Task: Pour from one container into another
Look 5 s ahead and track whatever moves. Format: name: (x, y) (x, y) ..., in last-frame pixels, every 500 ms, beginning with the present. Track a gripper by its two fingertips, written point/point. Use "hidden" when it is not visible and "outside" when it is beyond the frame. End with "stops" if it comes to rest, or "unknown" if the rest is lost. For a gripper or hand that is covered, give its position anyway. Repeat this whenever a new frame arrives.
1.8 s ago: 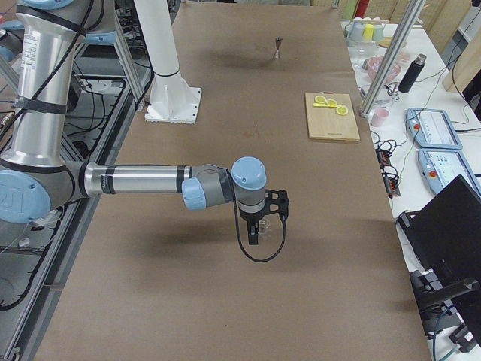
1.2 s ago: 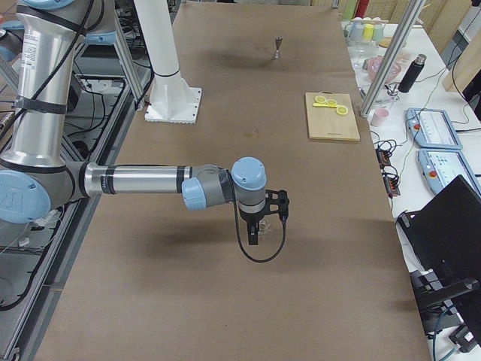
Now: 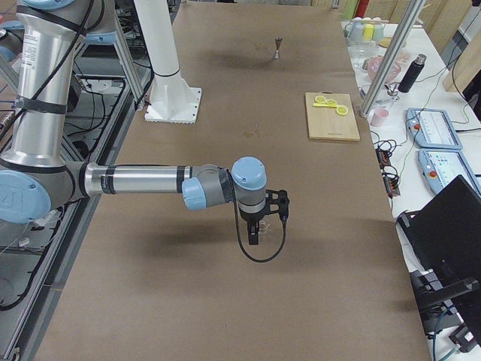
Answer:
robot's left gripper: outside outside outside outside outside outside outside/(289, 3) outside/(293, 4) (289, 2)/(293, 9) (284, 12)/(288, 19) (276, 26)/(278, 34)

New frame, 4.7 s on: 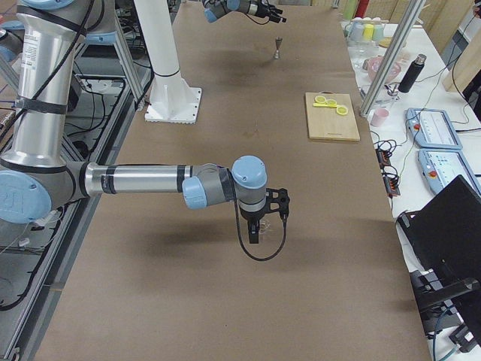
robot's left gripper: (282, 15)/(285, 23) (273, 31)/(276, 39) (271, 38)/(274, 45) (272, 41)/(276, 48) (277, 43)/(281, 51) (280, 46)/(284, 53) stops
robot's right gripper: (255, 215)/(255, 239) (255, 215)/(255, 239) (254, 215)/(255, 240) (255, 215)/(255, 239) (255, 214)/(256, 238) (258, 217)/(260, 241) (262, 221)/(266, 245) (270, 204)/(276, 227) (266, 195)/(274, 216) (258, 199)/(266, 220) (256, 200)/(262, 221)

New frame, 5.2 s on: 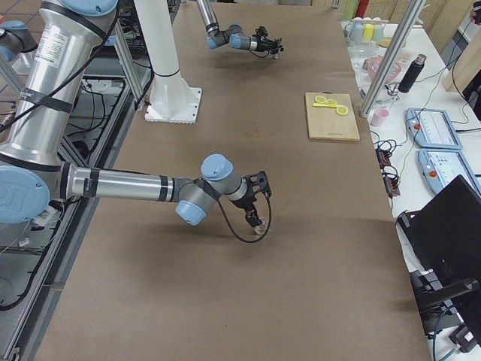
metal jigger: (277, 48) (278, 47) (278, 45) (279, 44) (279, 45) (279, 48) (279, 53) (279, 59) (277, 68) (275, 74) (273, 81)
robot's left gripper: (281, 49)/(282, 52) (281, 50)/(282, 52) (282, 49)/(283, 50) (283, 48)/(284, 50) (283, 49)/(284, 51) (283, 53)/(283, 56) (283, 60)/(282, 63) (284, 69)/(282, 71) (281, 76)/(279, 79) (280, 84)/(277, 86) (278, 92)/(275, 94)
robot's right gripper: (255, 202)/(260, 223) (251, 203)/(256, 223) (249, 209)/(252, 229) (249, 217)/(252, 238) (250, 217)/(253, 238) (252, 221)/(255, 242) (255, 222)/(258, 241) (257, 222)/(261, 242) (260, 223)/(264, 243) (263, 220)/(266, 240) (263, 219)/(267, 237)

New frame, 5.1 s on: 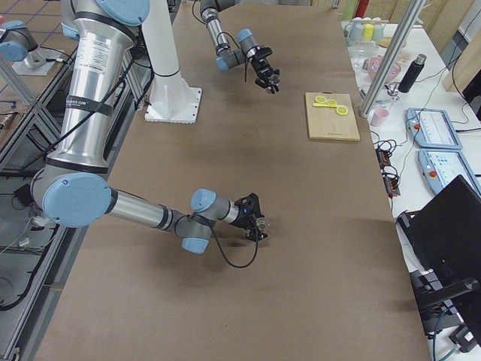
clear glass cup: (262, 227) (262, 227) (263, 218) (263, 207) (268, 189) (279, 160) (278, 141) (276, 123) (271, 110) (267, 104) (265, 103)
metal jigger: (273, 83) (271, 87) (271, 90) (271, 91) (271, 93) (271, 93) hidden hidden hidden hidden hidden
robot's left gripper: (277, 94)/(274, 95) (274, 98)/(271, 100) (274, 103)/(271, 104) (275, 104)/(271, 106) (275, 104)/(271, 105) (274, 105)/(271, 106) (273, 105)/(270, 106) (272, 106)/(268, 107) (270, 108)/(266, 109) stops
robot's right gripper: (263, 219)/(267, 237) (264, 222)/(266, 235) (264, 223)/(266, 233) (263, 212)/(267, 222) (272, 186)/(276, 195) (280, 160)/(286, 167) (281, 142)/(288, 149) (274, 122)/(282, 128) (269, 110)/(277, 115) (264, 103)/(273, 109) (260, 103)/(269, 108)

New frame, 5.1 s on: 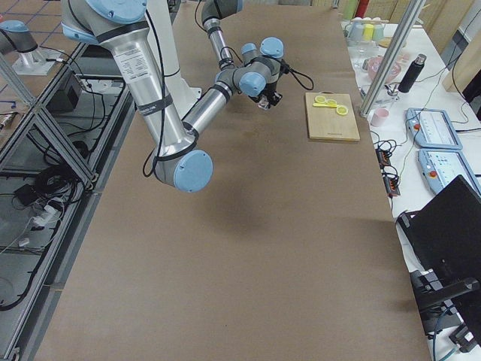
clear glass cup: (265, 102) (262, 101) (260, 100) (259, 99) (259, 98) stops
robot's right gripper: (260, 103)/(269, 108) (258, 101)/(268, 105) (255, 102)/(265, 105) (253, 102)/(263, 106) (252, 102)/(262, 106) (253, 100)/(263, 104) stops

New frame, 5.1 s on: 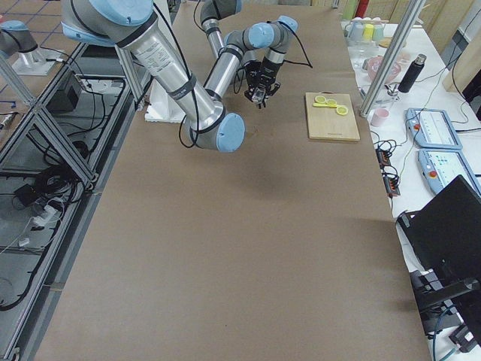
clear glass cup: (259, 95) (260, 101) (262, 107) (263, 113) (269, 130) (275, 148) (277, 168) (276, 176) (275, 183) (272, 190) (268, 196)
metal jigger: (260, 98) hidden hidden hidden hidden (263, 74) (265, 67) (271, 59) (277, 50) (282, 43) (286, 37)
robot's left gripper: (263, 109)/(260, 110) (263, 109)/(259, 110) (263, 109)/(259, 110) (263, 106)/(259, 107) (264, 95)/(260, 96) (265, 85)/(262, 86) (270, 76)/(266, 77) (274, 65)/(271, 66) (282, 58)/(279, 59) (289, 49)/(288, 51) (292, 43)/(291, 45)
robot's right gripper: (252, 98)/(261, 102) (251, 99)/(261, 103) (252, 103)/(262, 106) (258, 116)/(267, 119) (267, 127)/(276, 133) (272, 149)/(281, 155) (276, 168)/(284, 175) (274, 177)/(282, 184) (272, 184)/(280, 191) (270, 189)/(278, 196) (268, 193)/(276, 200)

